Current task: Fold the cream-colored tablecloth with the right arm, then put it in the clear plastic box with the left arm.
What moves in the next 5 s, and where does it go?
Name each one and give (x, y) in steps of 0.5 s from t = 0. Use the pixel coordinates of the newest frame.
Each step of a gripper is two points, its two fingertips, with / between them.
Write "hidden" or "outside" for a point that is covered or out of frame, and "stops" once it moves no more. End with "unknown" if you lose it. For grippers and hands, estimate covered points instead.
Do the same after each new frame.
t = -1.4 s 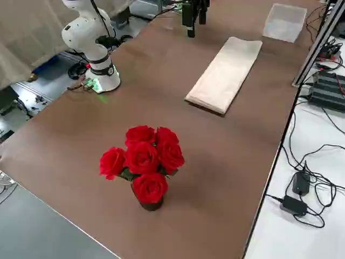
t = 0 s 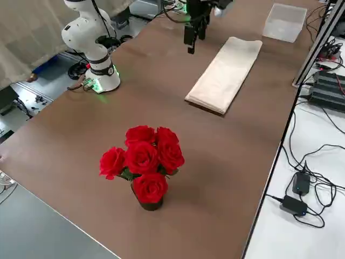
robot's right gripper: (192, 53)/(202, 40) (198, 76)/(207, 61) (201, 89)/(210, 75) (203, 101)/(212, 86) (198, 108)/(208, 95) (202, 109)/(212, 96) (203, 109)/(213, 97) (203, 111)/(213, 99) (202, 110)/(211, 98) stops

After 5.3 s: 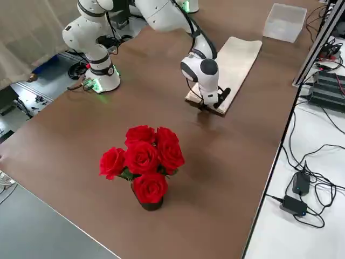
cream-colored tablecloth: (225, 74) (226, 74) (226, 73) (227, 72) (228, 70) (229, 67) (228, 64) (228, 61) (228, 56) (228, 51) (227, 48)
robot's right gripper: (205, 106)/(209, 100) (208, 103)/(209, 101) (210, 101)/(211, 100) (213, 96)/(214, 95) (216, 89)/(216, 89) (215, 84)/(215, 83) (219, 68)/(219, 68) (222, 56)/(222, 56) (224, 44)/(225, 43) (226, 31)/(226, 31) (225, 28)/(225, 28)

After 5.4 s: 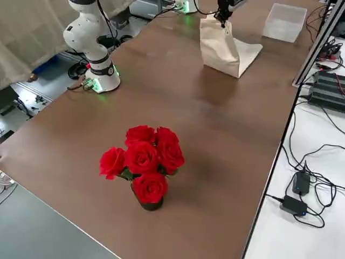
cream-colored tablecloth: (226, 47) (227, 48) (227, 49) (227, 49) (228, 49) (229, 48) (230, 48) (231, 48) (231, 50) stops
robot's right gripper: (223, 27)/(224, 27) (224, 29)/(224, 29) (226, 29)/(227, 29) (228, 27)/(229, 27) (230, 25)/(231, 25) (231, 26)/(231, 26) (233, 27)/(233, 27) (236, 29)/(237, 28) (236, 31)/(236, 30) (235, 31)/(235, 31) (237, 33)/(238, 33)

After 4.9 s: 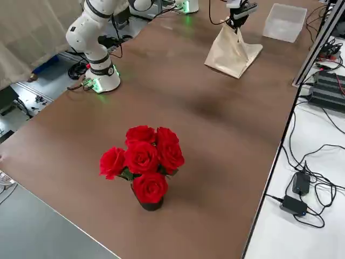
robot's left gripper: outside outside outside outside outside outside outside outside outside outside (256, 10)/(259, 9)
robot's right gripper: (237, 33)/(237, 33) (237, 35)/(238, 34) (236, 33)/(237, 32) (235, 31)/(235, 31) (237, 31)/(238, 31) (240, 32)/(241, 31) (240, 32)/(241, 31) (241, 32)/(243, 31) (242, 32)/(244, 30) (239, 37)/(251, 31) (238, 39)/(250, 33)

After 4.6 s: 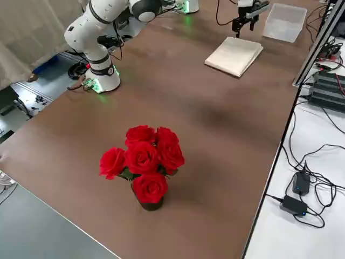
cream-colored tablecloth: (234, 56) (234, 56) (234, 56) (234, 56) (234, 56) (234, 56) (235, 55) (238, 49) (239, 43) (236, 42) (231, 43)
robot's left gripper: outside (255, 16)/(257, 15) (252, 37)/(254, 36) (250, 41)/(252, 40) (248, 45)/(250, 43) (246, 46)/(248, 45) (247, 48)/(247, 47) (250, 40)/(251, 40) (253, 29)/(253, 29) (246, 32)/(246, 32) (242, 31)/(243, 31)
robot's right gripper: (238, 37)/(251, 31) (238, 40)/(250, 34) (237, 41)/(249, 35) (236, 45)/(248, 39) (235, 53)/(247, 46) (236, 51)/(249, 43) (236, 50)/(249, 42) (236, 49)/(249, 41) (237, 47)/(251, 39) (237, 42)/(250, 32) (232, 39)/(245, 28)

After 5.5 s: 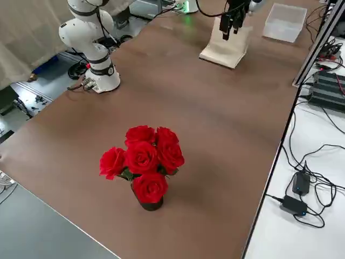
cream-colored tablecloth: (226, 43) (224, 47) (222, 51) (220, 55) (218, 58) (218, 60) stops
robot's left gripper: (235, 33)/(235, 32) (228, 38)/(229, 38) (230, 44)/(230, 43) (226, 48)/(226, 48) (223, 55)/(226, 53) (223, 53)/(228, 50) (241, 41)/(245, 40) (238, 42)/(241, 43) (238, 48)/(240, 49) (235, 51)/(236, 51) (229, 54)/(231, 54)
robot's right gripper: (225, 39)/(238, 27) (218, 41)/(230, 30) (211, 40)/(223, 29) (203, 39)/(216, 27) (201, 37)/(213, 26) (195, 35)/(209, 24) (186, 32)/(202, 21) (182, 35)/(199, 23) (182, 35)/(199, 24) (181, 38)/(195, 26) (183, 38)/(195, 24)

